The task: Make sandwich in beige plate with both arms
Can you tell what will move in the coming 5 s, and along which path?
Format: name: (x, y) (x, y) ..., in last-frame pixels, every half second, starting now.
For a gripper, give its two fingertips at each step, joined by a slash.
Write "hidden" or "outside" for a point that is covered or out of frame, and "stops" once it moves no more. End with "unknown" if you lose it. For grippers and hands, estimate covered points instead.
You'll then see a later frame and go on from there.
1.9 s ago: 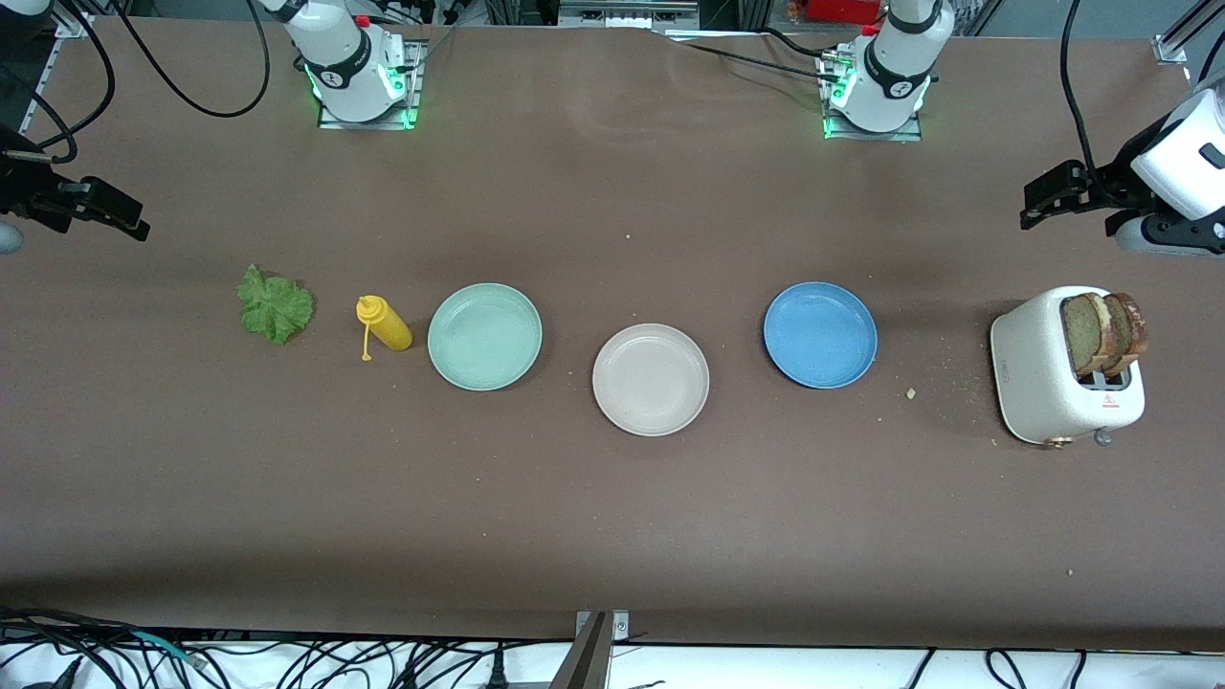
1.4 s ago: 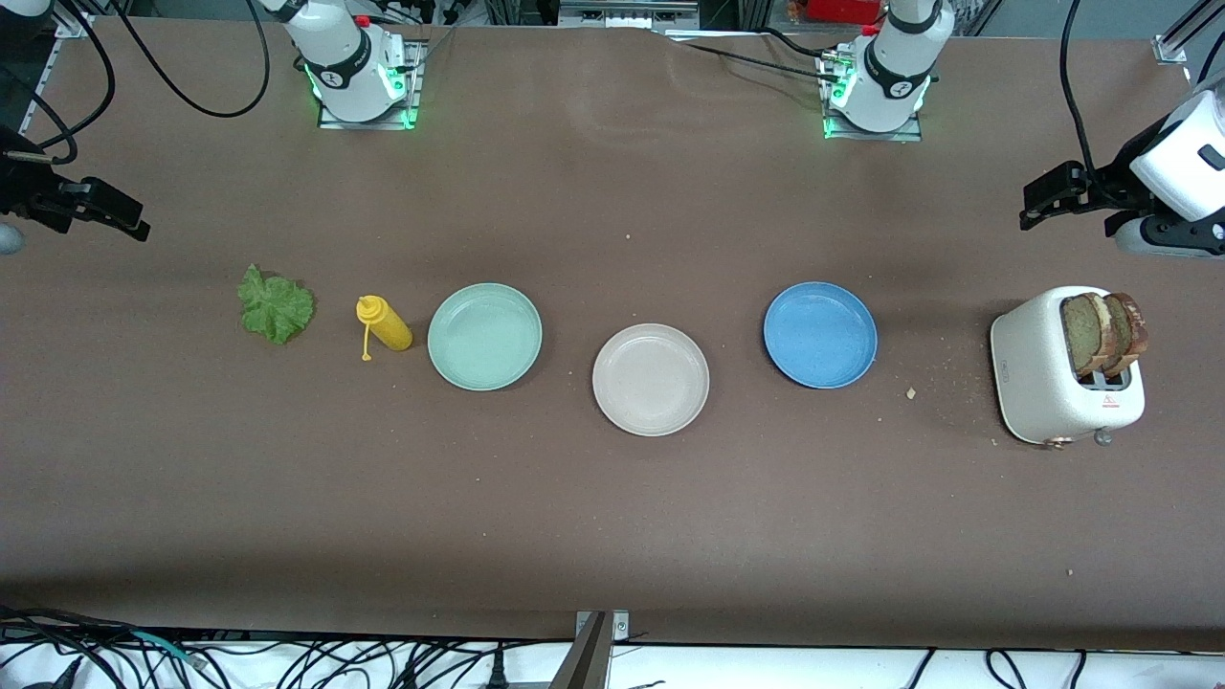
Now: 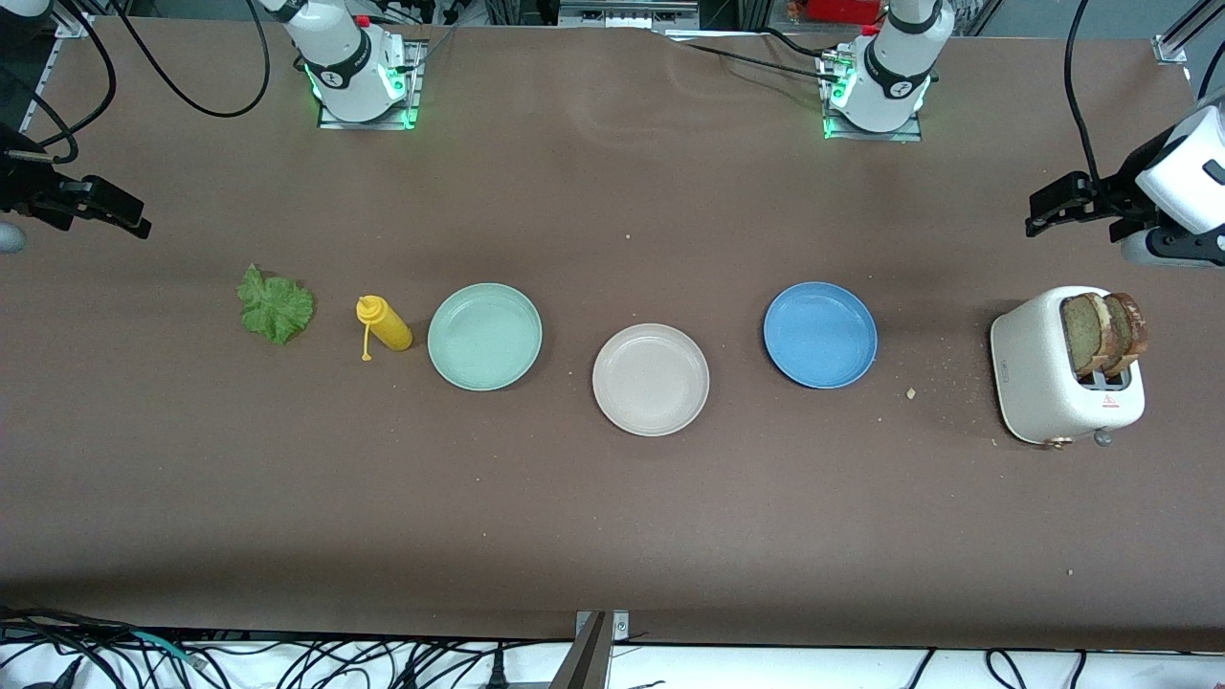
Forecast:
bread slice: (1087, 337) (1087, 337) (1087, 337) (1087, 337) (1087, 337) (1090, 335) (1097, 328) (1105, 321) (1043, 313) (931, 306) (819, 298)
robot's left gripper: (1029, 229)/(1107, 235) (1066, 262)/(1139, 269) (1074, 302)/(1141, 306) (1077, 326)/(1140, 329) (1057, 328)/(1117, 332) (1066, 331)/(1093, 333) (1091, 332)/(1100, 333) (1136, 320)/(1143, 321) (1065, 293)/(1071, 295) (919, 299)/(923, 301) (810, 292)/(814, 294)

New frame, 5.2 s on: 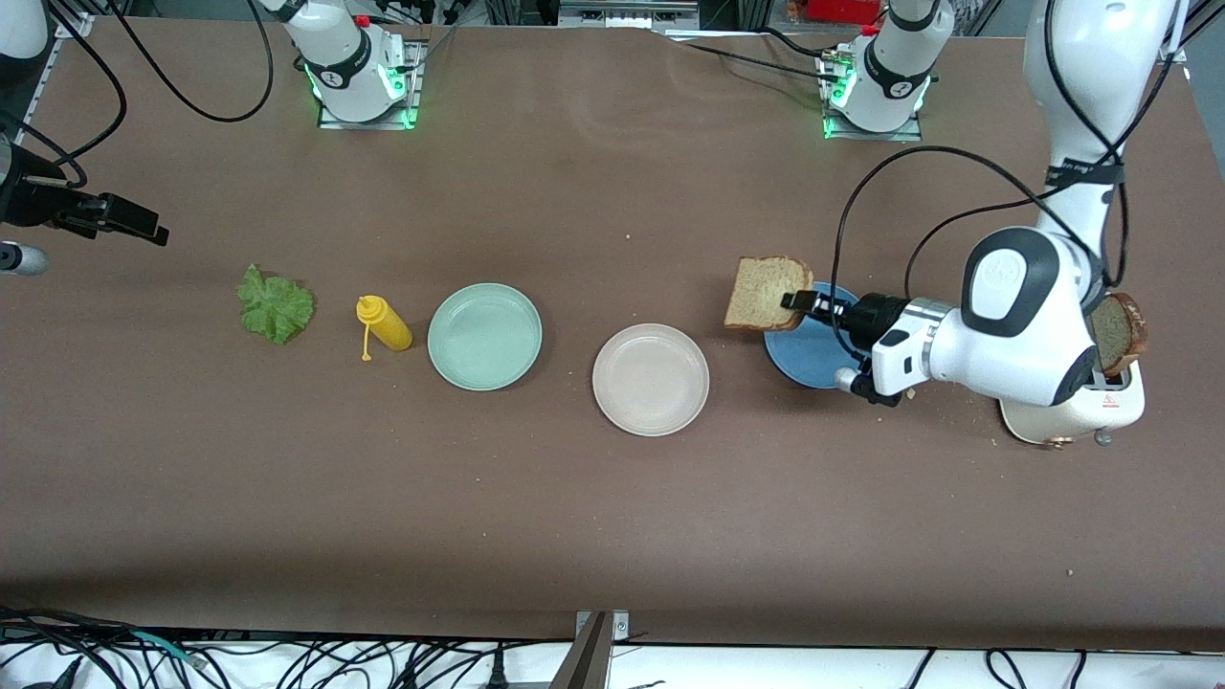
bread slice: (768, 295) (720, 318) (673, 342) (655, 351) (648, 356) (648, 361) stops
robot's left gripper: (780, 300)/(784, 302) (718, 333)/(721, 334) (683, 344)/(687, 345) (659, 356)/(662, 356) (658, 357)/(662, 358) (654, 359)/(675, 365) (667, 369)/(698, 376) (730, 371)/(766, 383) (825, 365)/(871, 374) (908, 358)/(961, 366) (973, 336)/(1036, 343)
robot's right gripper: (98, 232)/(162, 239) (114, 246)/(173, 238) (122, 261)/(175, 241) (134, 281)/(178, 257) (173, 290)/(208, 262) (217, 309)/(239, 270) (263, 323)/(278, 276) (305, 334)/(318, 285) (339, 347)/(354, 298) (364, 346)/(378, 299) (373, 346)/(386, 298)

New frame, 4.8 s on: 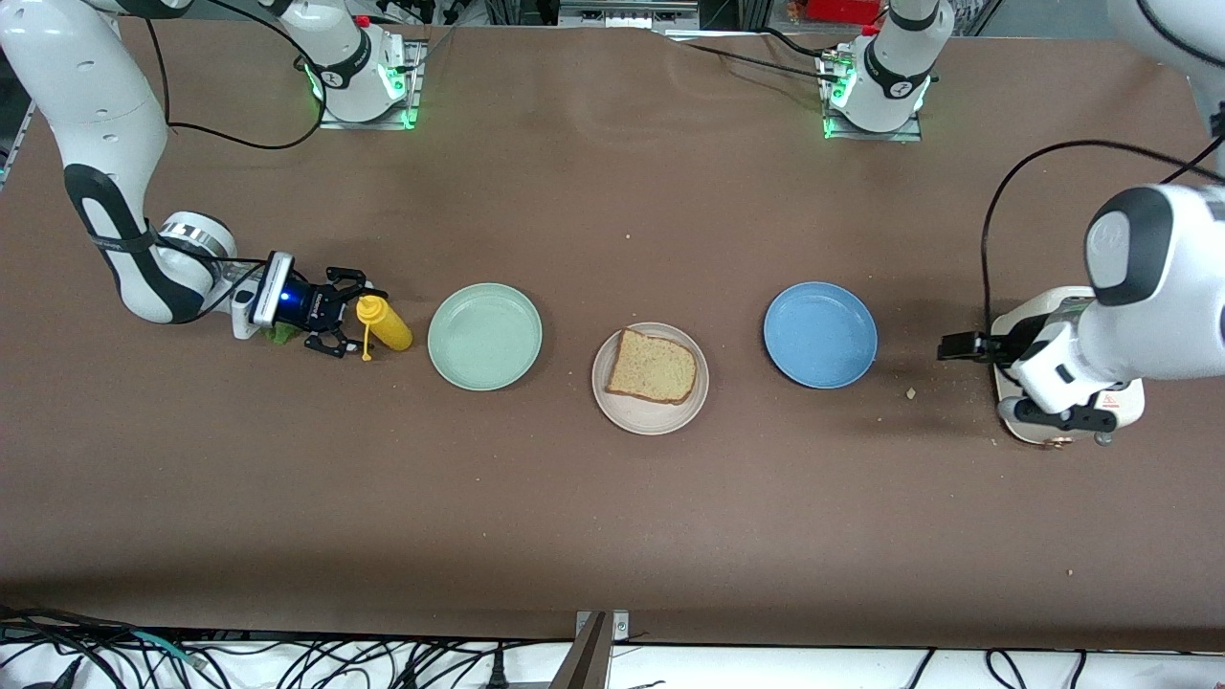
yellow mustard bottle: (385, 323) (385, 323) (385, 328) (373, 343) (359, 361) (364, 373) (377, 381) (394, 364) (410, 332) (446, 331) (469, 315)
robot's left gripper: (941, 352)/(999, 360) (998, 314)/(1065, 321) (1030, 300)/(1101, 305) (1052, 287)/(1122, 289) (1074, 280)/(1145, 279) (1093, 220)/(1168, 220) (1090, 190)/(1167, 191) (1084, 182)/(1160, 182) (1091, 160)/(1165, 158) (1124, 103)/(1207, 96) (1135, 162)/(1221, 155)
robot's right gripper: (374, 343)/(387, 296) (375, 350)/(390, 303) (385, 345)/(395, 314) (384, 349)/(391, 332) (360, 373)/(367, 357) (369, 386)/(377, 370) (372, 387)/(382, 371) (377, 368)/(387, 352) (401, 335)/(411, 319) (438, 340)/(448, 324) (458, 322)/(468, 306)

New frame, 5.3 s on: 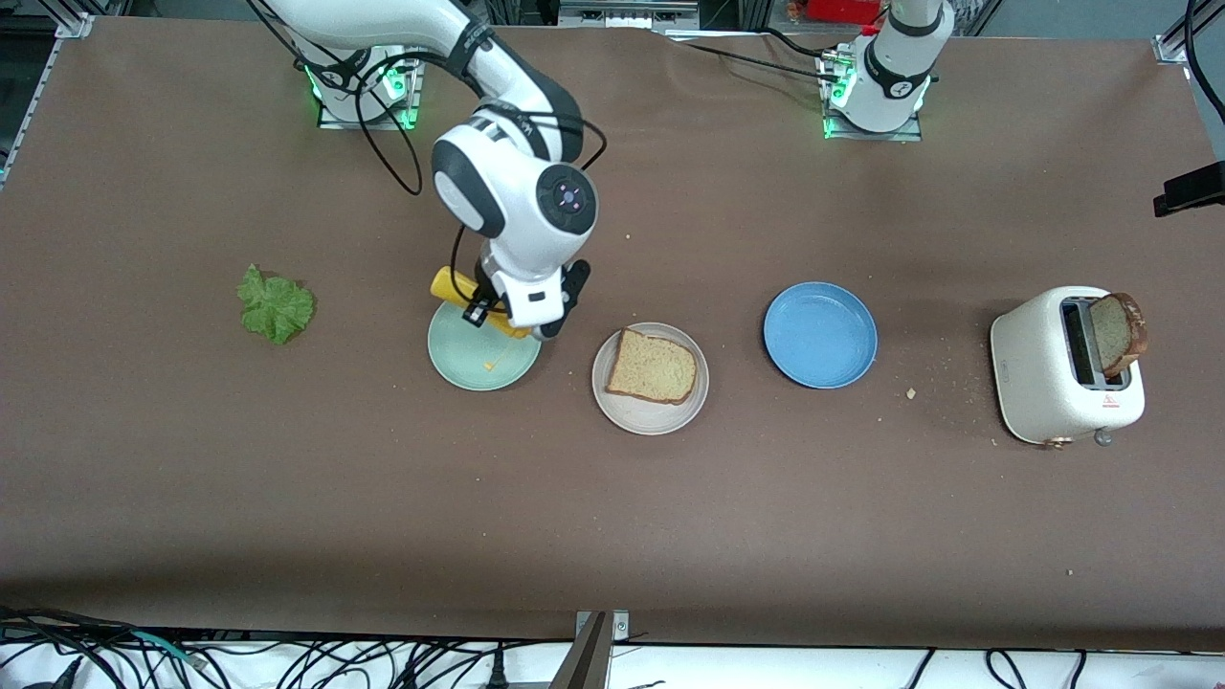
yellow mustard bottle: (482, 304) (542, 312) (566, 339) (563, 335) (493, 331) (402, 324) (312, 309) (300, 301) (322, 292) (345, 297) (344, 295)
robot's left gripper: (1157, 207)/outside (1136, 223)/(1223, 222) (1106, 243)/(1193, 246) (1100, 263)/(1186, 266) (1093, 274)/(1178, 279) (1092, 279)/(1178, 283) (1098, 280)/(1183, 284) (1108, 279)/(1194, 282) (1116, 274)/(1199, 272) (1132, 267)/(1217, 258) (1125, 274)/(1208, 263)
robot's right gripper: (473, 310)/(483, 294) (532, 313)/(542, 297) (554, 344)/(562, 330) (550, 340)/(556, 330) (490, 331)/(499, 319) (384, 322)/(392, 308) (303, 312)/(308, 297) (308, 304)/(311, 289) (335, 300)/(338, 287) (352, 302)/(354, 290) (346, 315)/(355, 284)

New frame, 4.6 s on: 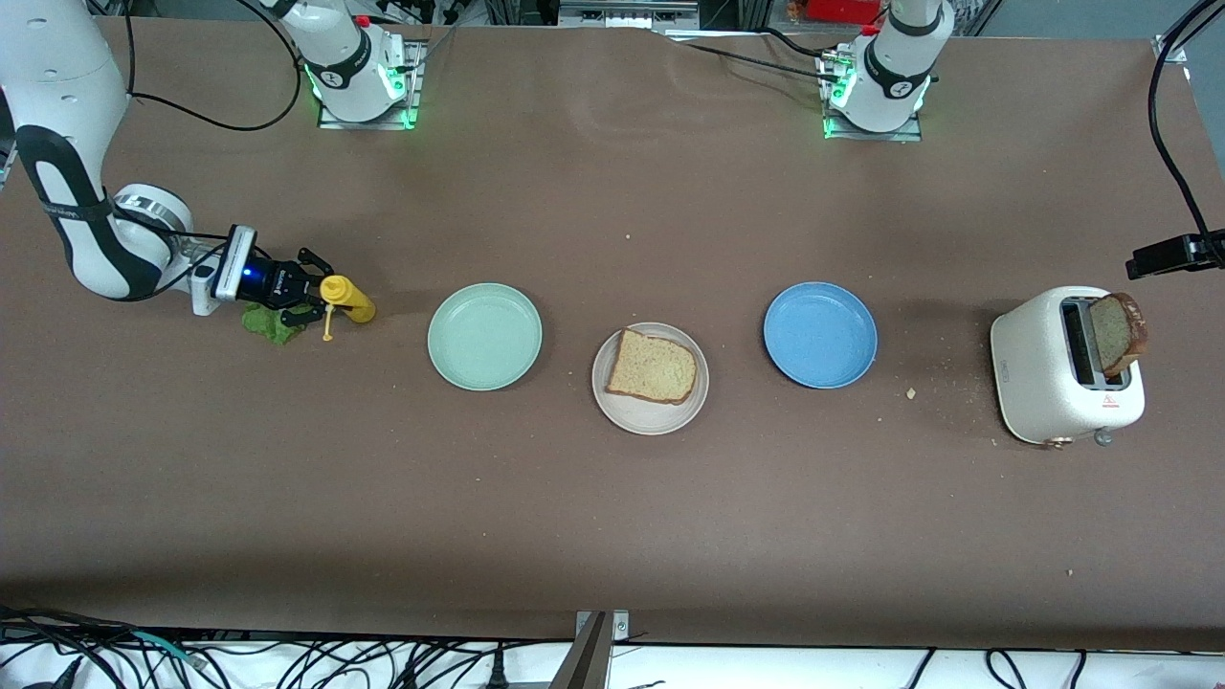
green lettuce leaf: (274, 304) (274, 304) (274, 304) (274, 304) (274, 304) (274, 304) (274, 308) (263, 306) (237, 298) (235, 299) (292, 302)
robot's left gripper: (1131, 269)/(1215, 259) (1122, 276)/(1204, 265) (1110, 284)/(1189, 274) (1120, 317)/(1199, 306) (1150, 350)/(1223, 336) (1126, 362)/(1189, 349) (1109, 343)/(1169, 331) (1101, 333)/(1147, 324) (1117, 328)/(1125, 326) (1113, 326)/(1120, 325) (1109, 330)/(1114, 329)
robot's right gripper: (352, 304)/(356, 290) (342, 321)/(352, 282) (309, 329)/(320, 283) (231, 329)/(251, 282) (204, 308)/(236, 273) (223, 296)/(262, 271) (234, 305)/(272, 281) (251, 301)/(266, 291) (241, 294)/(246, 291) (214, 286)/(219, 283) (295, 295)/(300, 293)

